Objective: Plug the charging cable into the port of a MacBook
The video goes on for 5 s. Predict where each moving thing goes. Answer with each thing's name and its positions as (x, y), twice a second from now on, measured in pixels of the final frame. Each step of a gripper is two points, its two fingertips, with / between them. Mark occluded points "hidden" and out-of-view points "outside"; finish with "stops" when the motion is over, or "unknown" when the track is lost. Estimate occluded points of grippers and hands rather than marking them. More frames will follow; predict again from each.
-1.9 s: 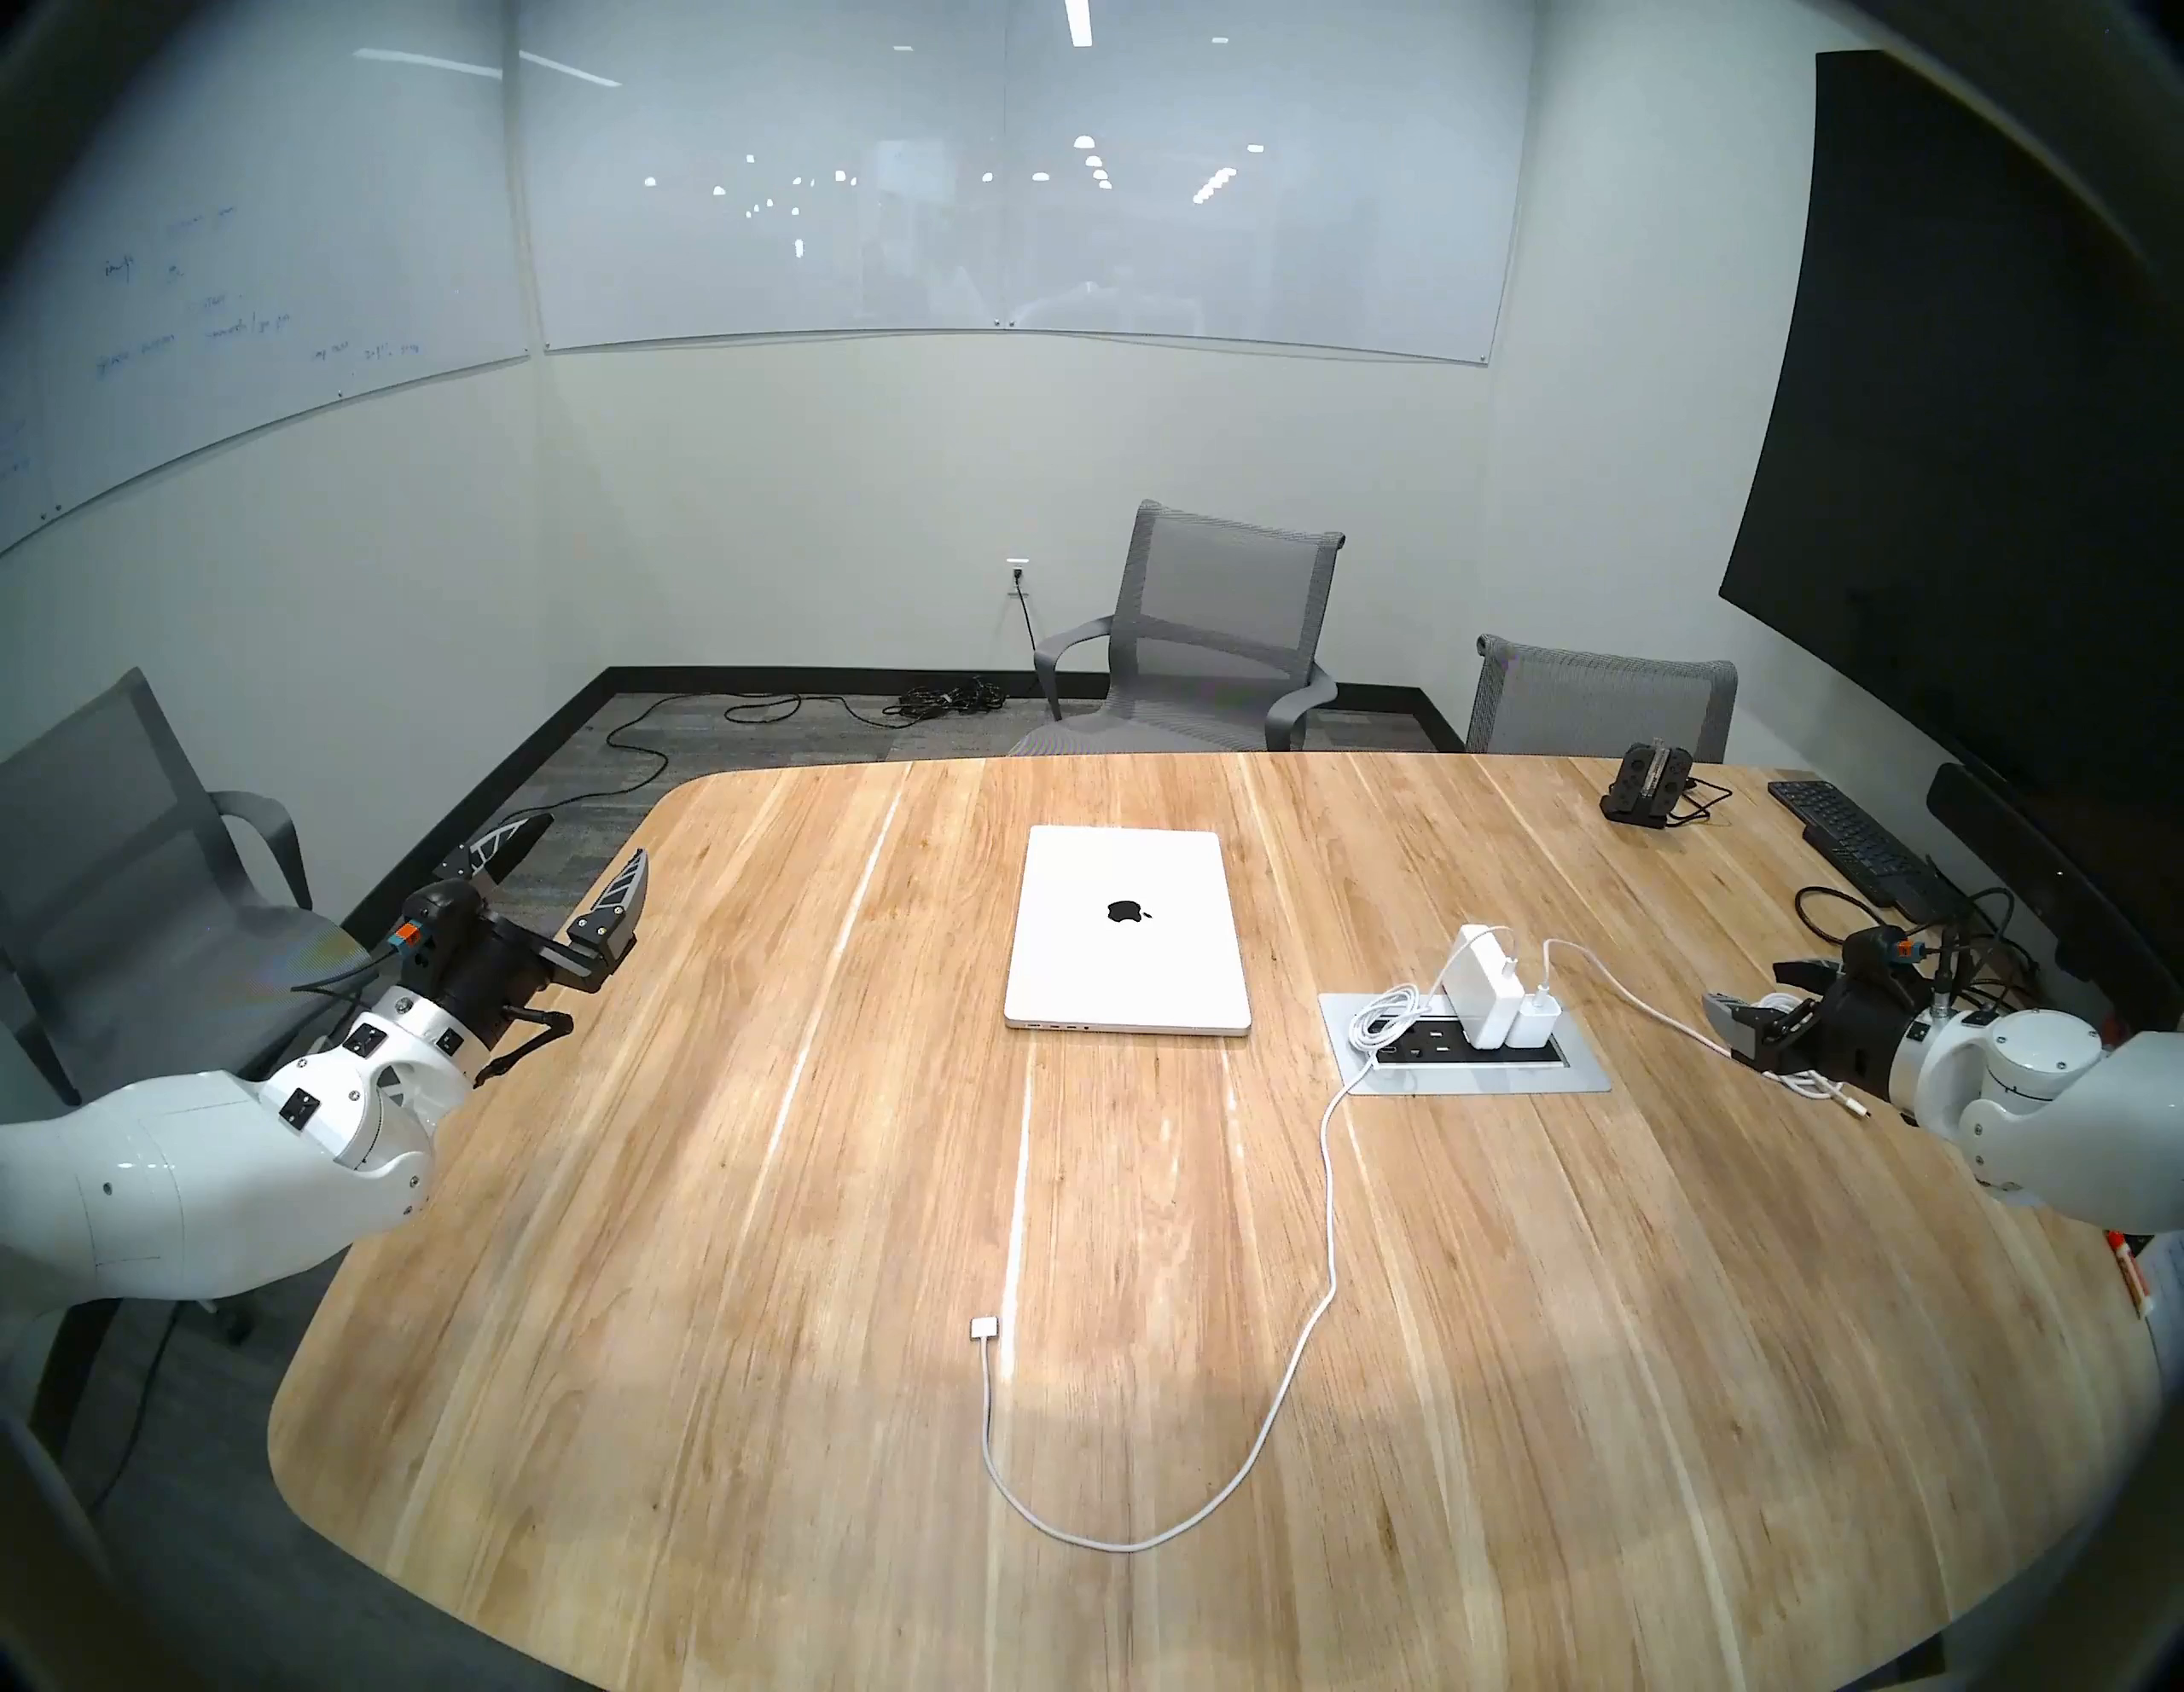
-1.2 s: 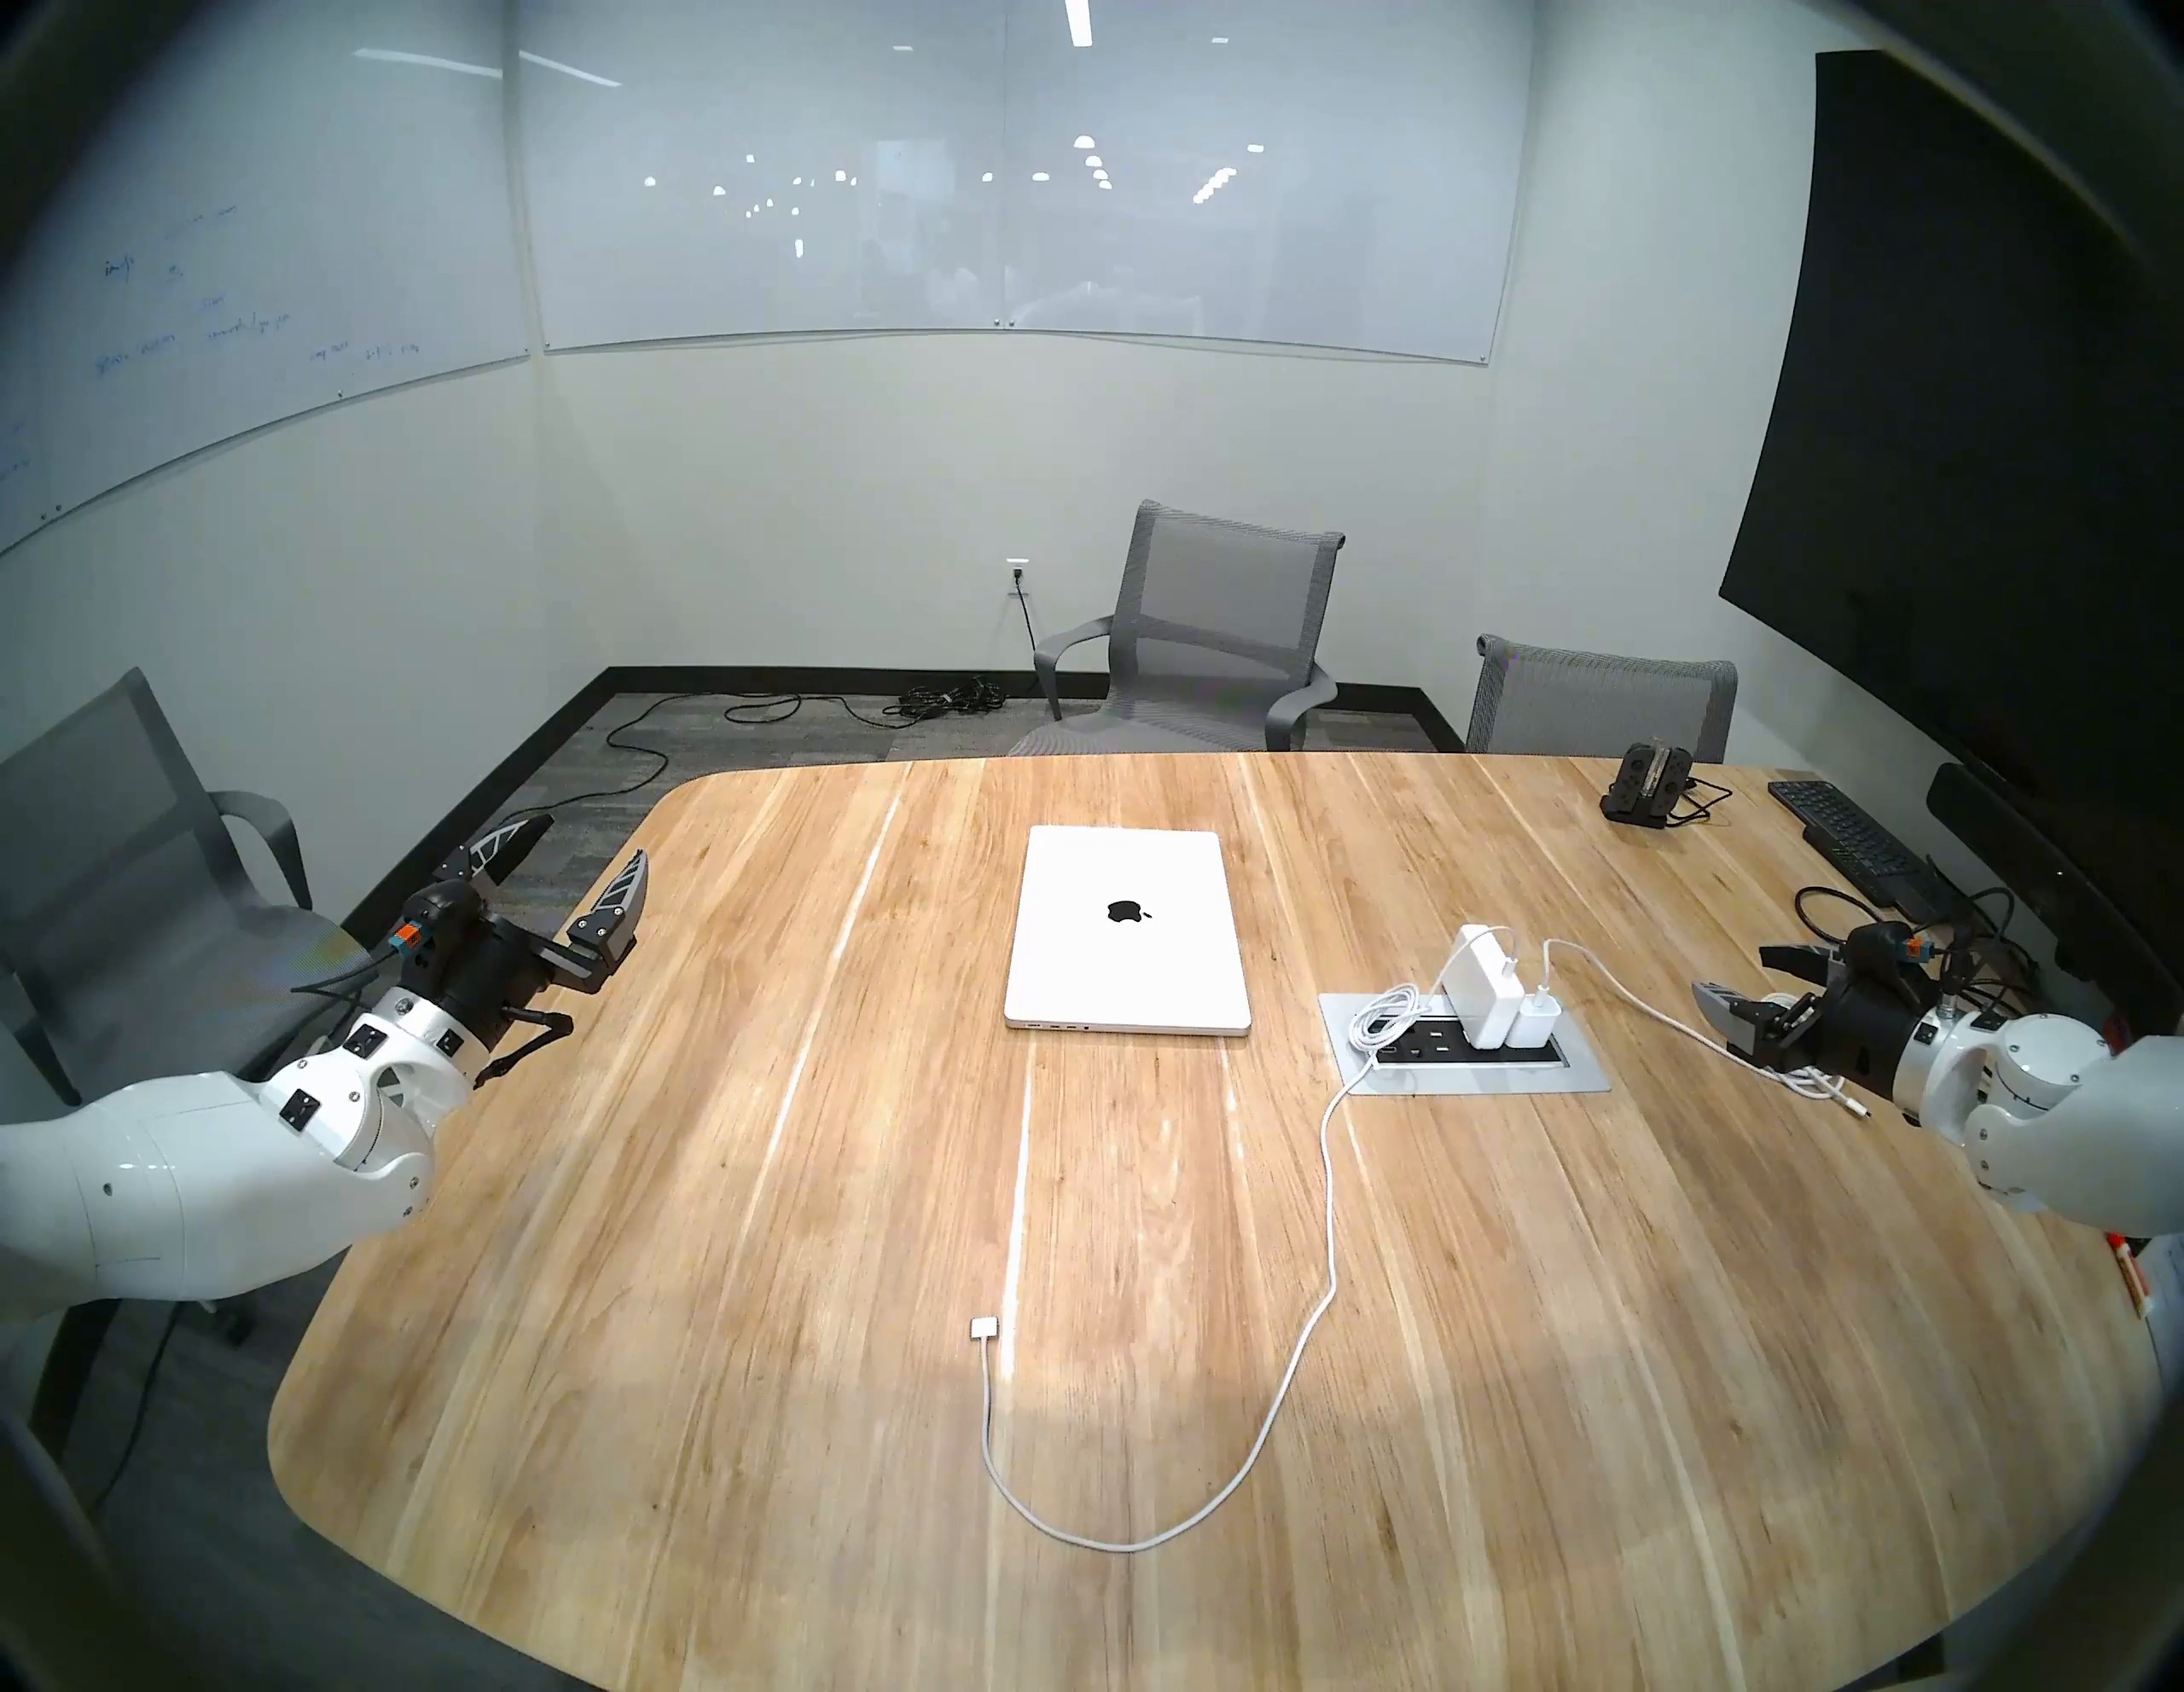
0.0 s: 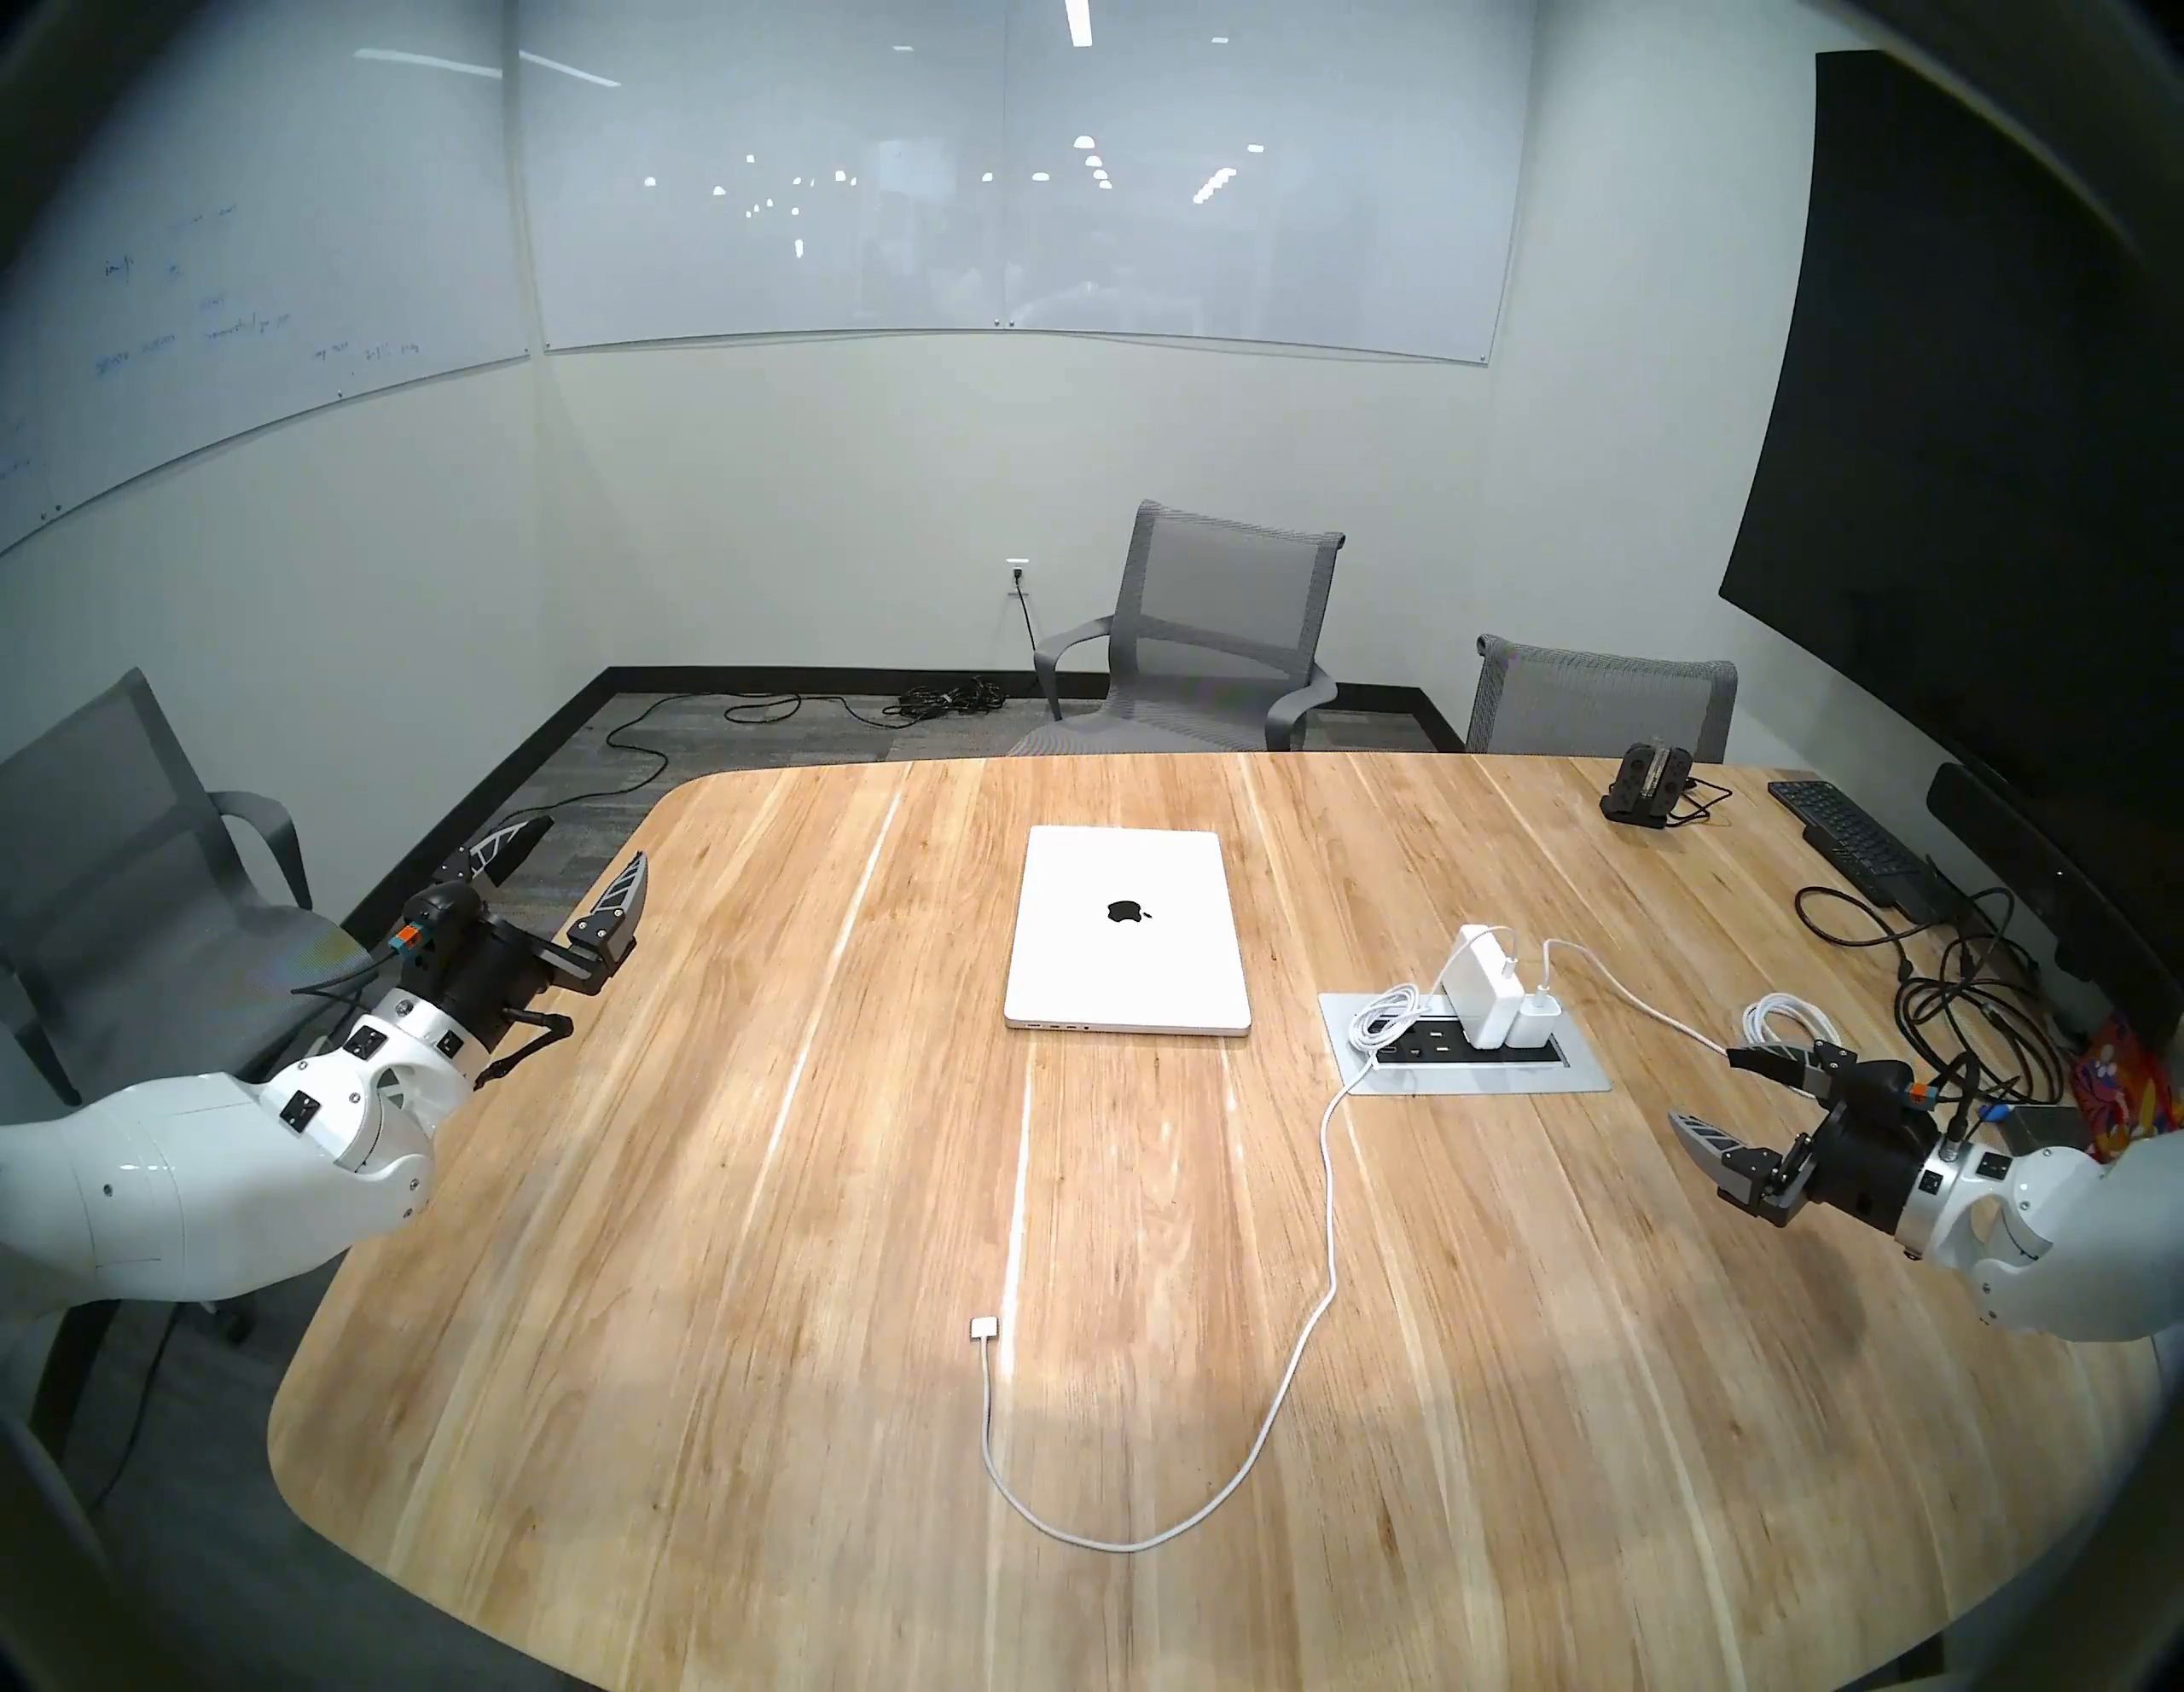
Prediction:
robot's right gripper: (1723, 1055)/(1666, 1115) (1694, 1055)/(1641, 1130) (1682, 1082)/(1636, 1169) (1649, 1151)/(1617, 1252) (1645, 1176)/(1623, 1284) (1549, 1185)/(1541, 1312) (1464, 1173)/(1464, 1324) (1400, 1209)/(1398, 1378) (1325, 1188)/(1304, 1358) (1311, 1157)/(1275, 1313) (1309, 1152)/(1269, 1303)

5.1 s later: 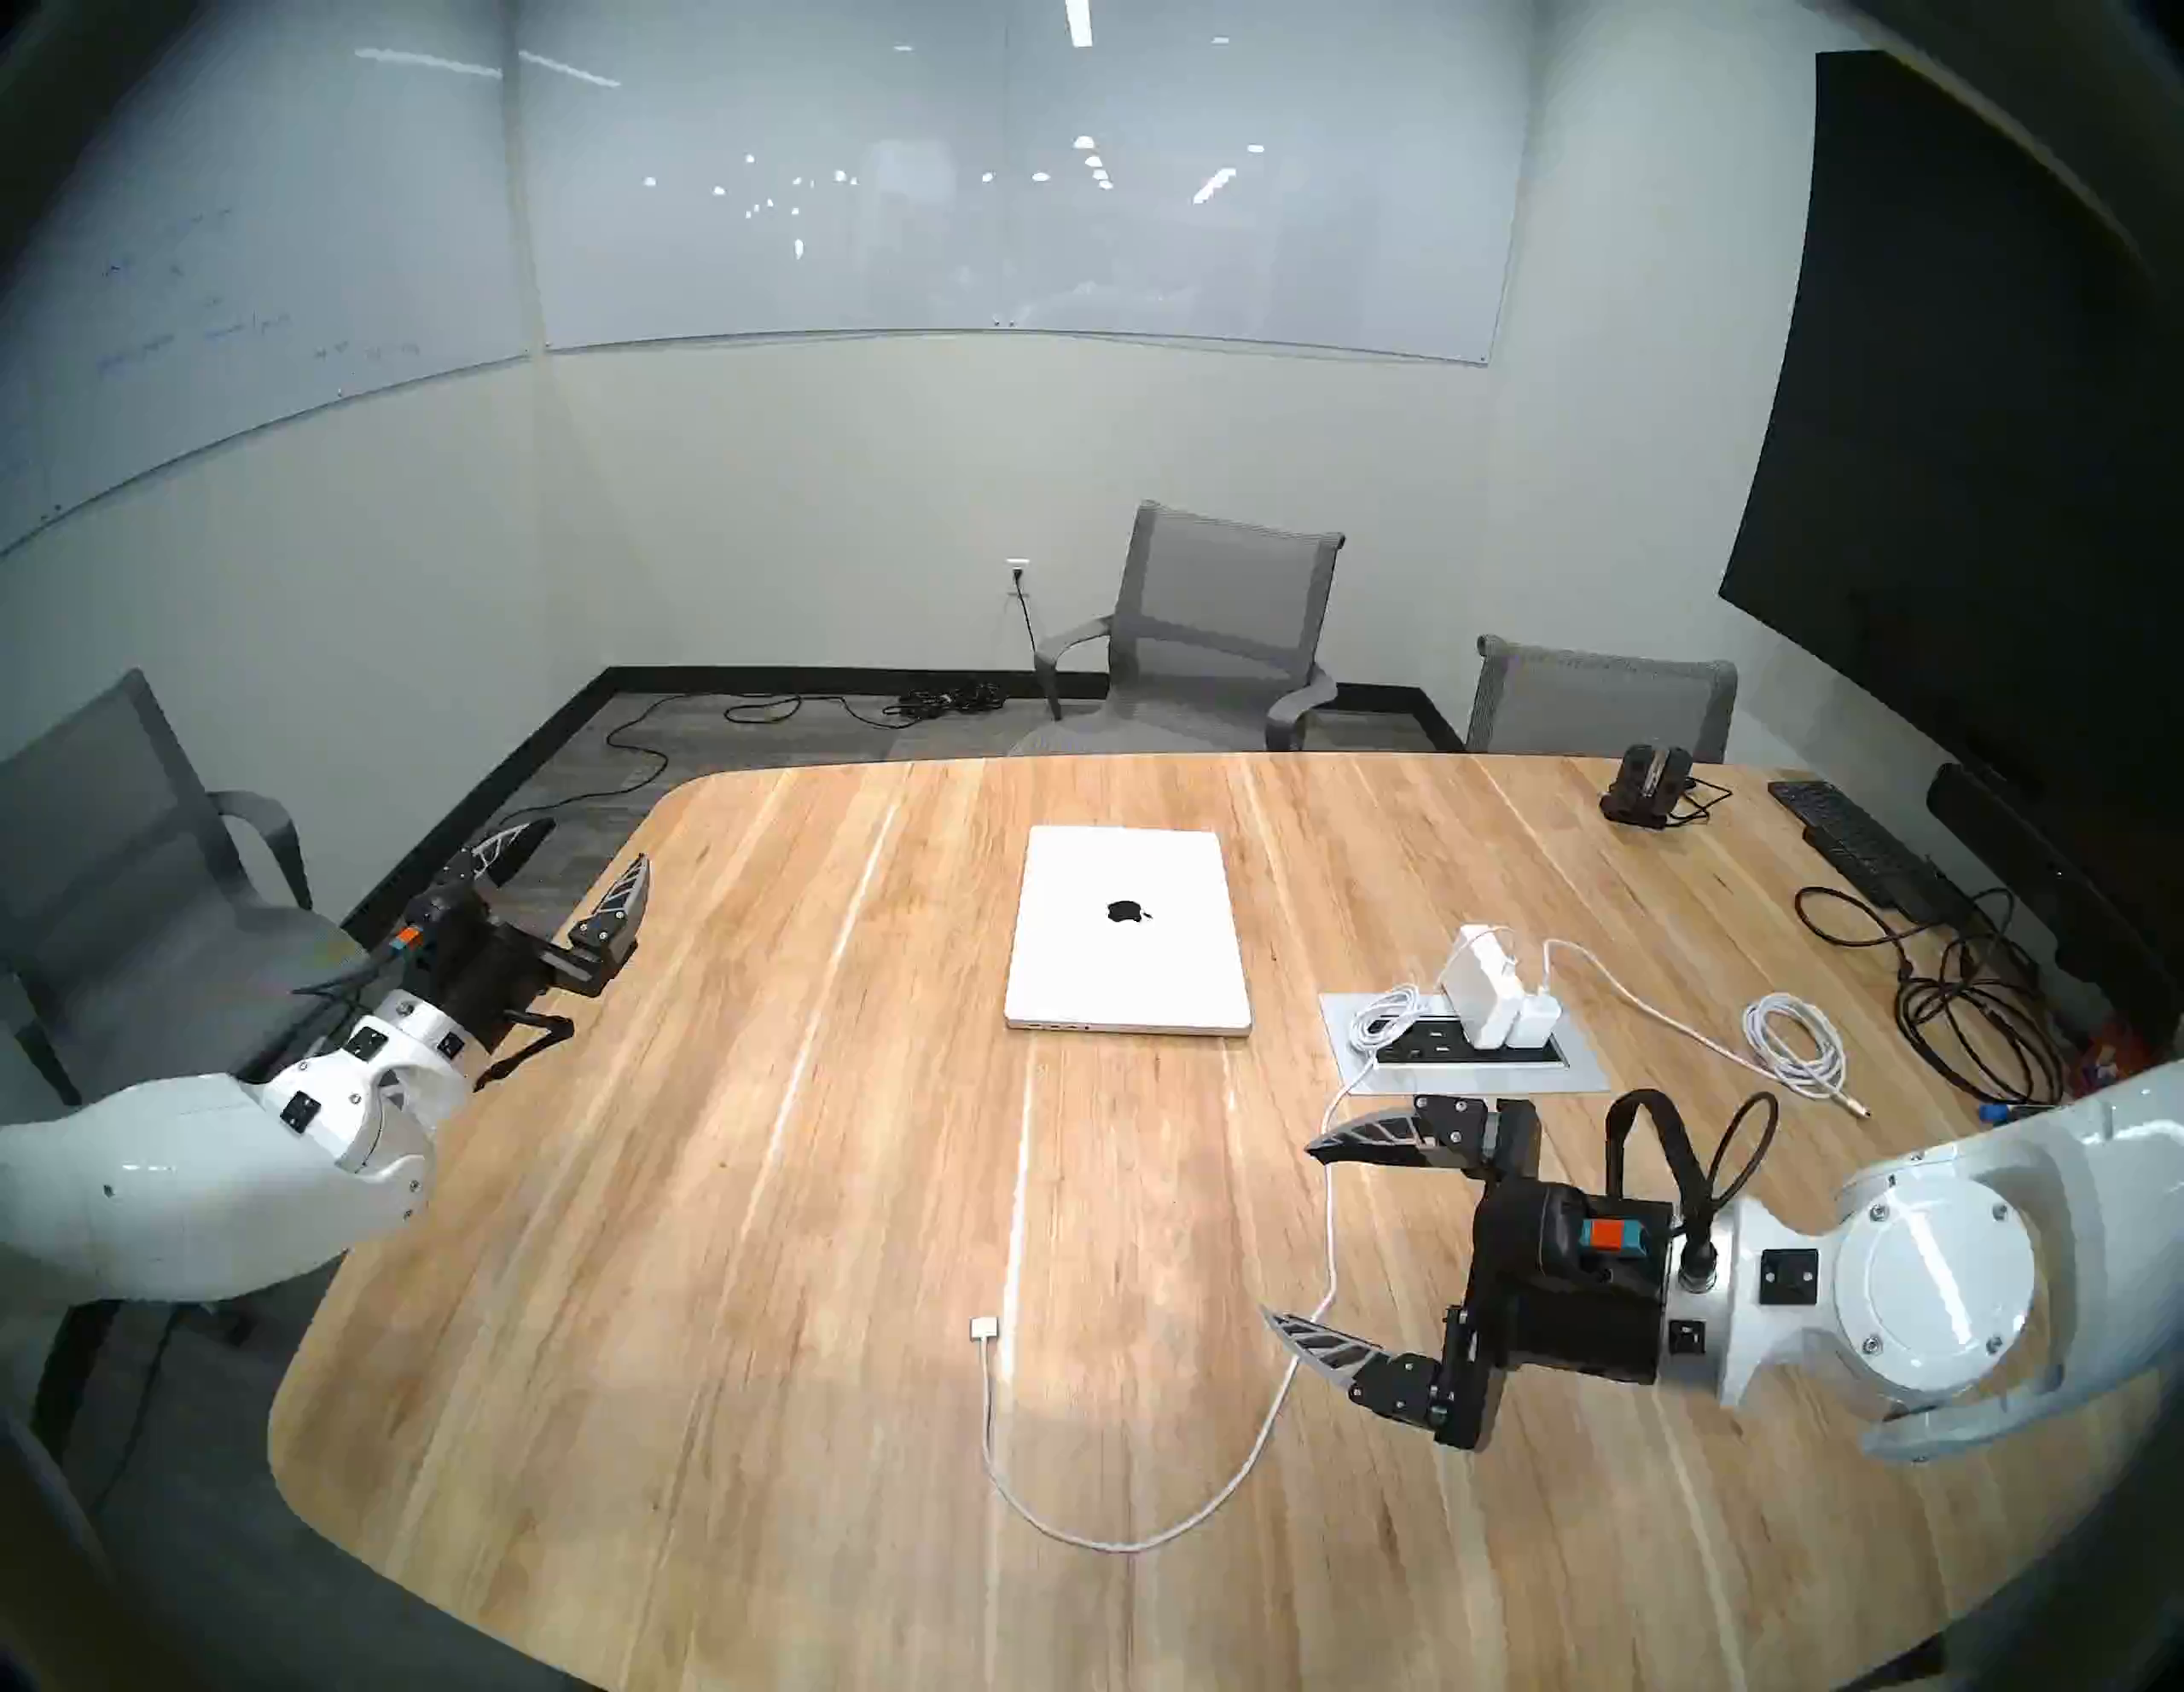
robot's right gripper: (1309, 1151)/(1268, 1302) (1248, 1182)/(1217, 1350) (1204, 1253)/(1188, 1442) (1180, 1328)/(1181, 1528) (1157, 1367)/(1169, 1572) (1130, 1354)/(1144, 1561) (1102, 1292)/(1110, 1494) (1060, 1270)/(1068, 1469) (1007, 1280)/(1017, 1480) (961, 1277)/(969, 1469) (905, 1249)/(900, 1428)

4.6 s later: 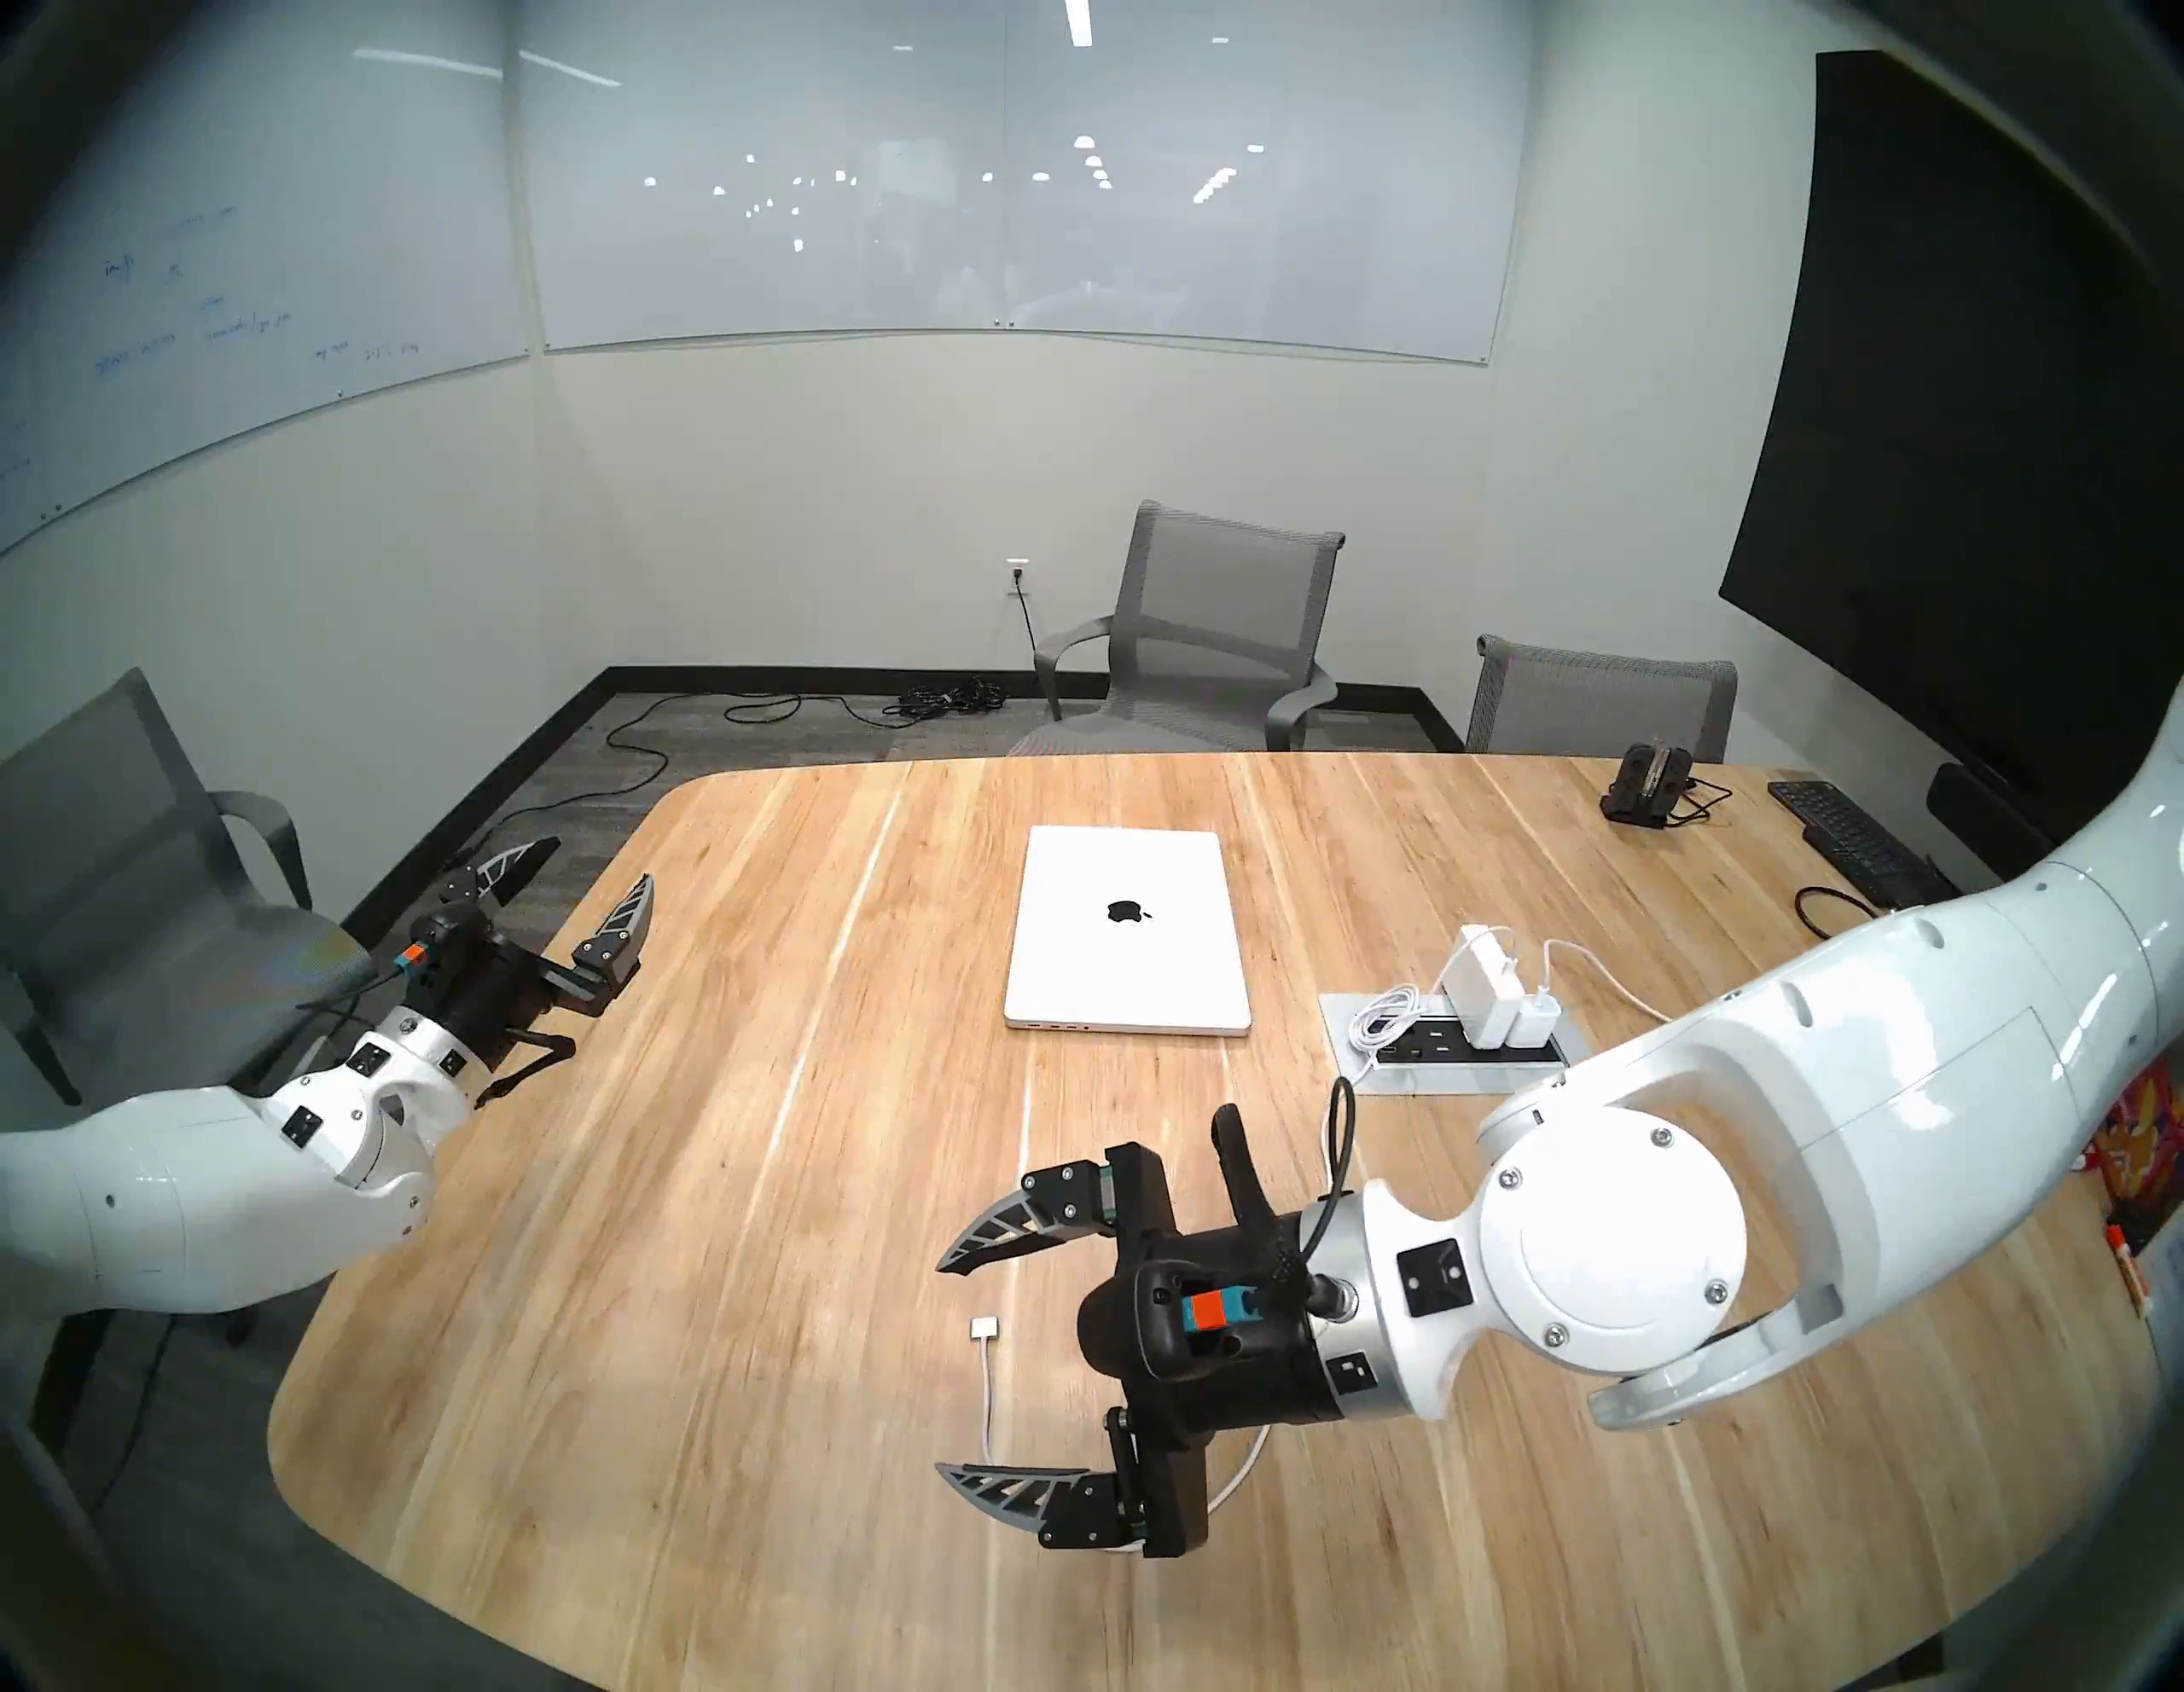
robot's right gripper: (953, 1270)/(958, 1459) (890, 1245)/(881, 1421) (789, 1210)/(749, 1369) (662, 1148)/(561, 1267) (691, 1121)/(567, 1197) (801, 1105)/(673, 1178) (799, 1065)/(673, 1133) (787, 1057)/(663, 1131) (822, 1056)/(707, 1133) (843, 1037)/(730, 1113) (869, 1023)/(740, 1053)

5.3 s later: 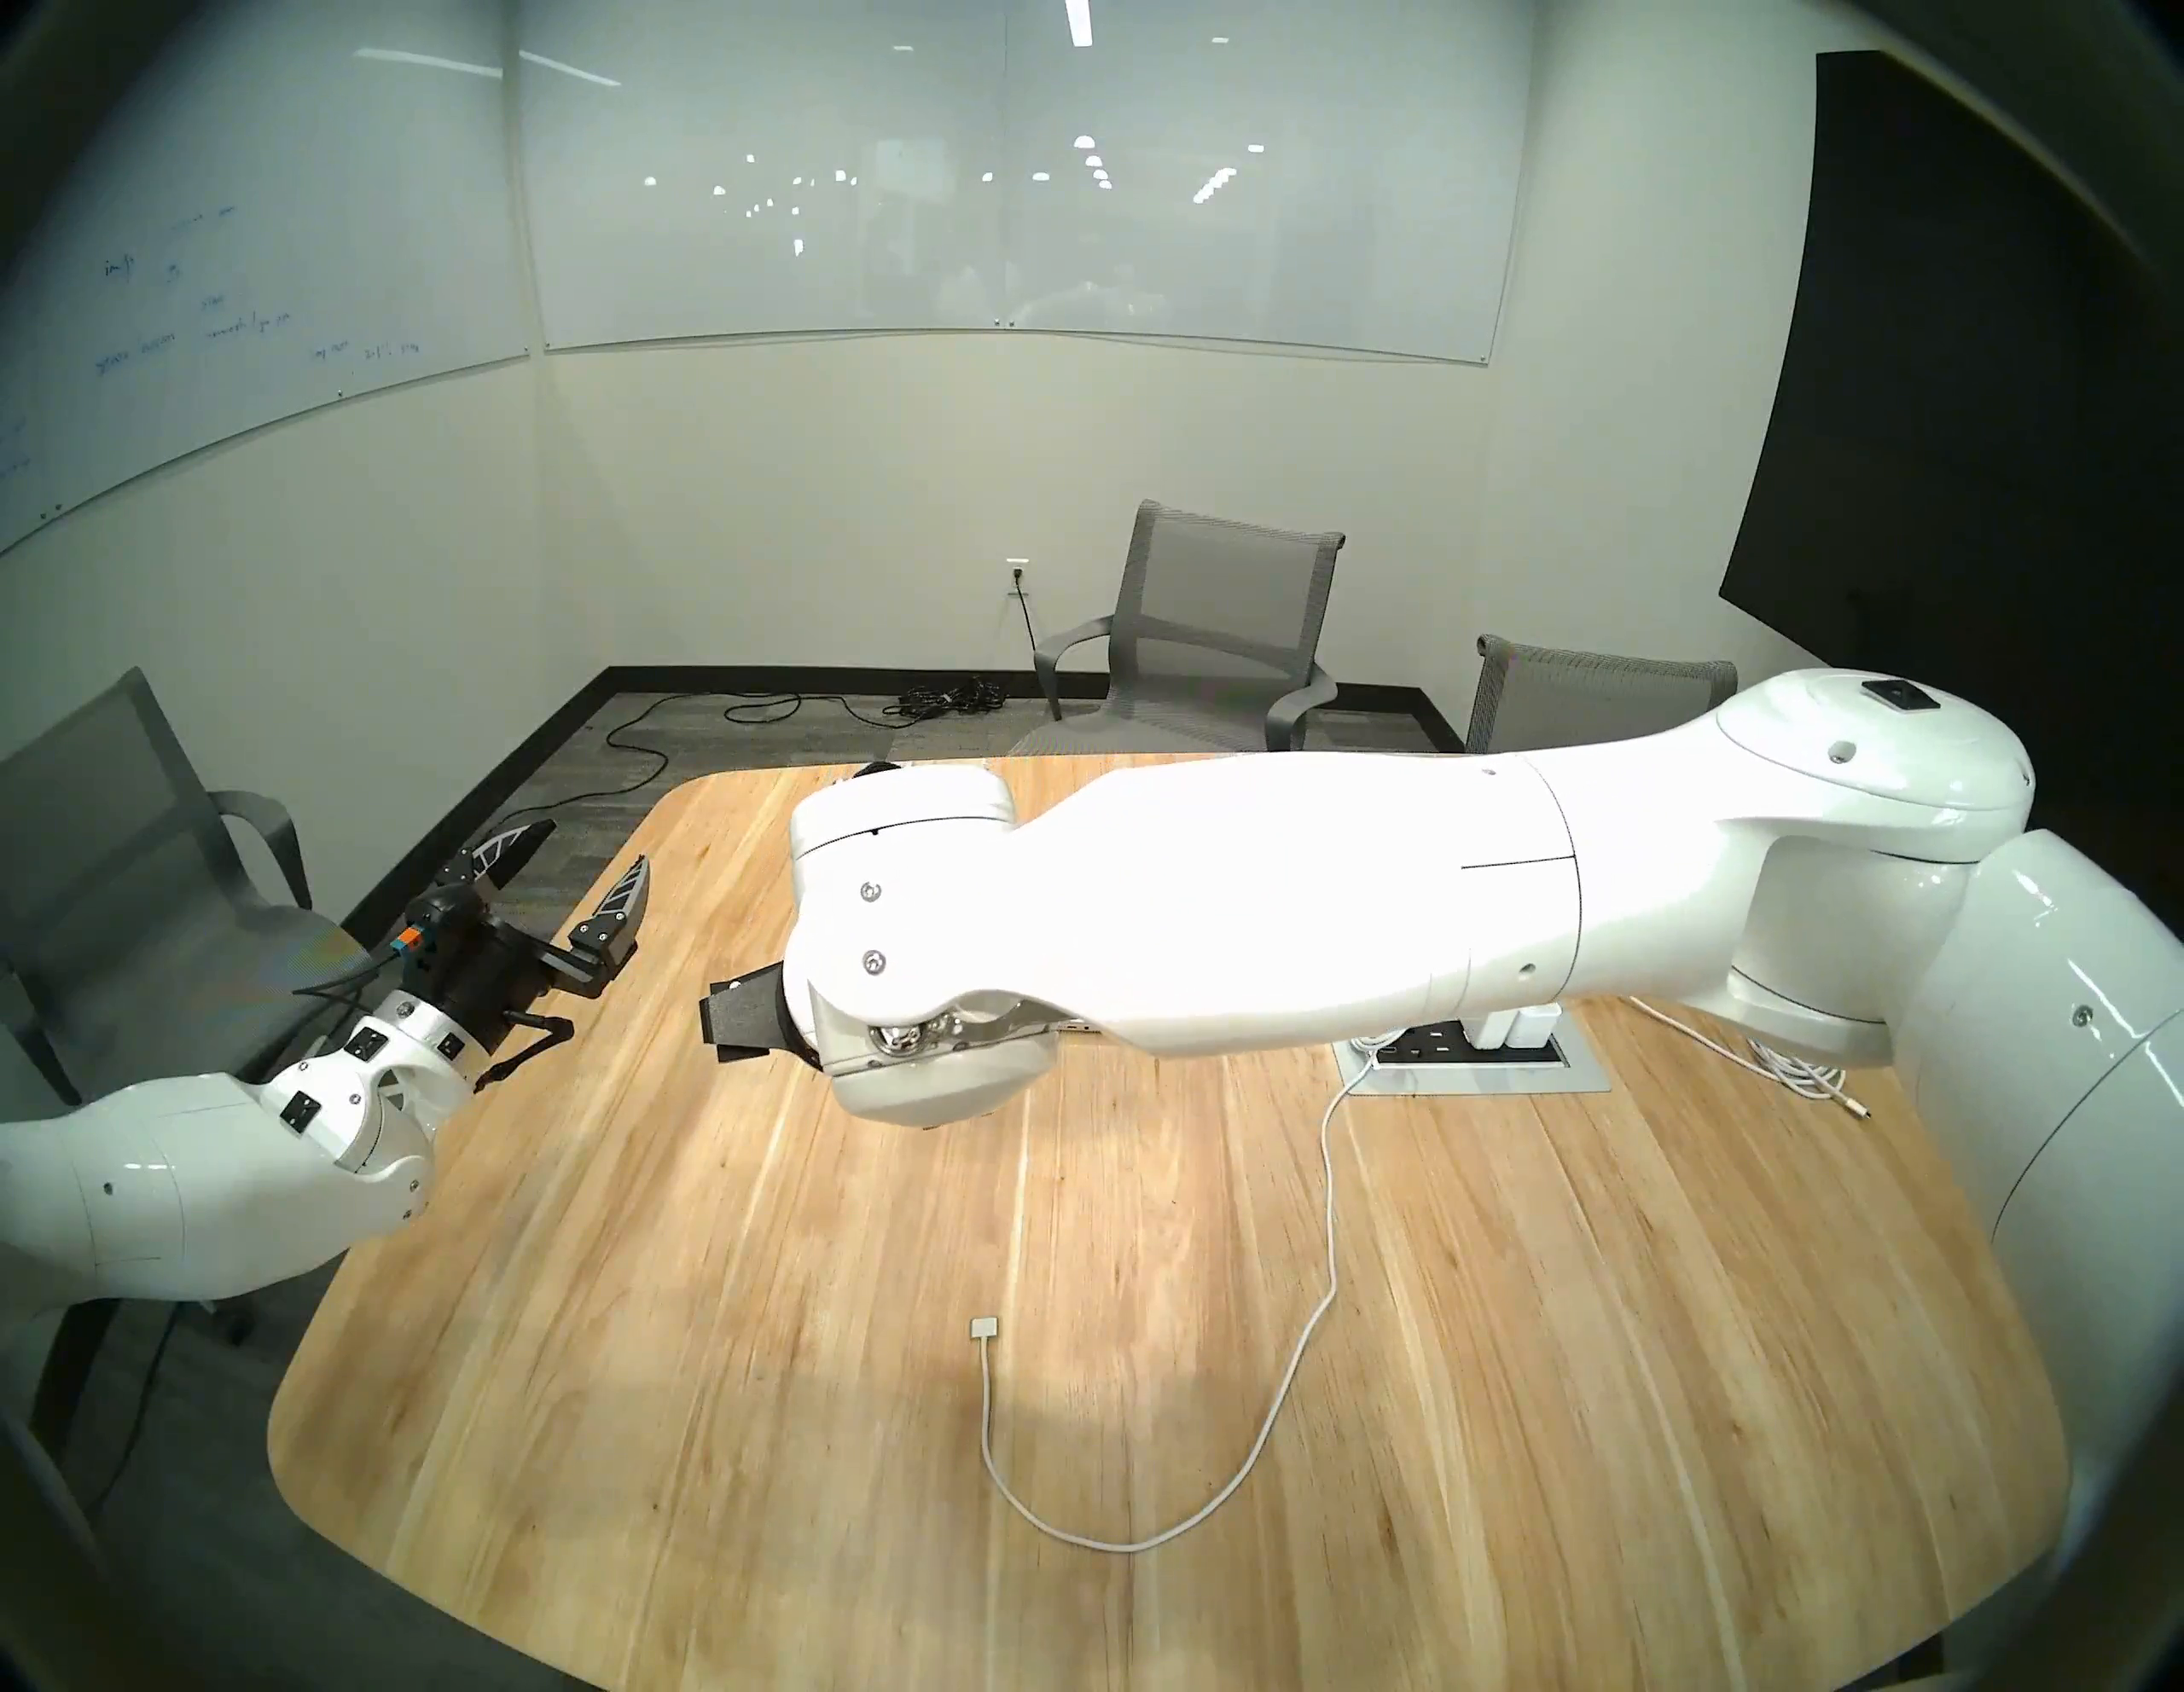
robot's right gripper: (898, 1006)/(771, 1029) (906, 998)/(780, 1021) (974, 983)/(862, 1021) (1008, 1005)/(912, 1071) (998, 949)/(910, 1024) (993, 942)/(912, 1020) (979, 944)/(907, 1028) (976, 945)/(911, 1032) (974, 945)/(915, 1033) (973, 943)/(916, 1033) (929, 965)/(852, 1050)

